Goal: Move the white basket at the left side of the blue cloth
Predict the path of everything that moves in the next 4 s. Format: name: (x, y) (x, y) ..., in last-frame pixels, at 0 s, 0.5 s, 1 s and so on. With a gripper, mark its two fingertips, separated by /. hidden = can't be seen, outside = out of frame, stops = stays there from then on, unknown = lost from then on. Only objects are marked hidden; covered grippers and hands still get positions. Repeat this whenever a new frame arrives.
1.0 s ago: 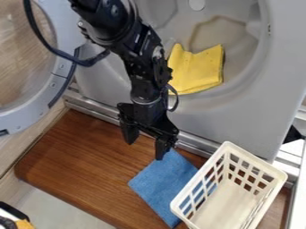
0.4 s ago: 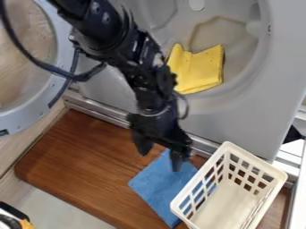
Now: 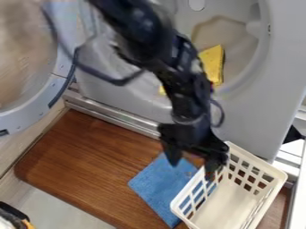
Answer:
white plastic basket: (229, 193) (231, 195) (234, 197) (235, 195) (185, 173) (135, 155) (105, 146) (106, 146) (103, 145)
black robot gripper: (174, 165)/(209, 179) (186, 174)/(209, 185) (199, 183)/(210, 190) (200, 178)/(211, 185) (153, 147)/(163, 154) (110, 133)/(118, 140) (84, 128)/(91, 133) (86, 128)/(98, 135) (79, 120)/(104, 133)

